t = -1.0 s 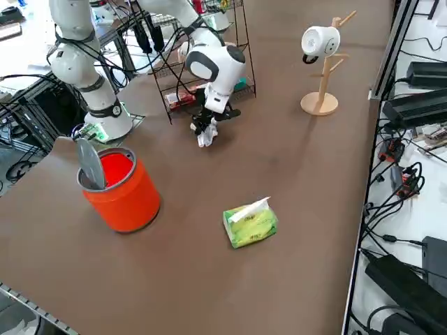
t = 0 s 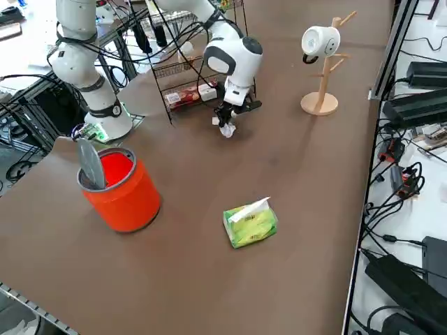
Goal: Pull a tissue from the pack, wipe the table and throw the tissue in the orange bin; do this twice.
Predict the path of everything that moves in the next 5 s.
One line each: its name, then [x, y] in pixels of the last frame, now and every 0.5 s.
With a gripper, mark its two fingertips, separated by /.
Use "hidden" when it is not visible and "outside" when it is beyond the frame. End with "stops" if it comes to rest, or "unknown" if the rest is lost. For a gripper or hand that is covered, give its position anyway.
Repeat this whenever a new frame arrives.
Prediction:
white tissue: [226, 127] [225, 126] [224, 125] [224, 123] [225, 120] [226, 117] [202, 116] [178, 116] [154, 115] [142, 130] [129, 144]
gripper: [223, 125]/[223, 125] [227, 124]/[227, 124] [227, 123]/[227, 123] [216, 125]/[217, 125] [211, 128]/[211, 128] [218, 113]/[219, 113] [210, 97]/[210, 97] [186, 95]/[186, 95] [145, 101]/[145, 101] [109, 108]/[110, 108] [107, 131]/[107, 131]

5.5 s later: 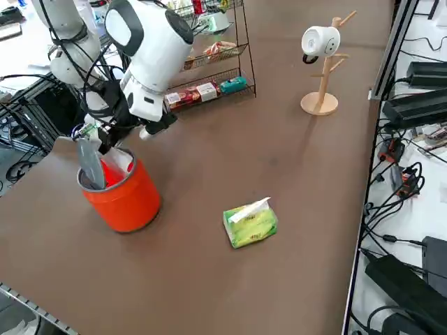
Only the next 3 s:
gripper: [105, 150]/[105, 149] [103, 160]/[112, 154] [105, 156]/[127, 144] [124, 121]/[150, 106] [155, 86]/[179, 68] [185, 58]/[205, 37] [203, 36]/[222, 18]

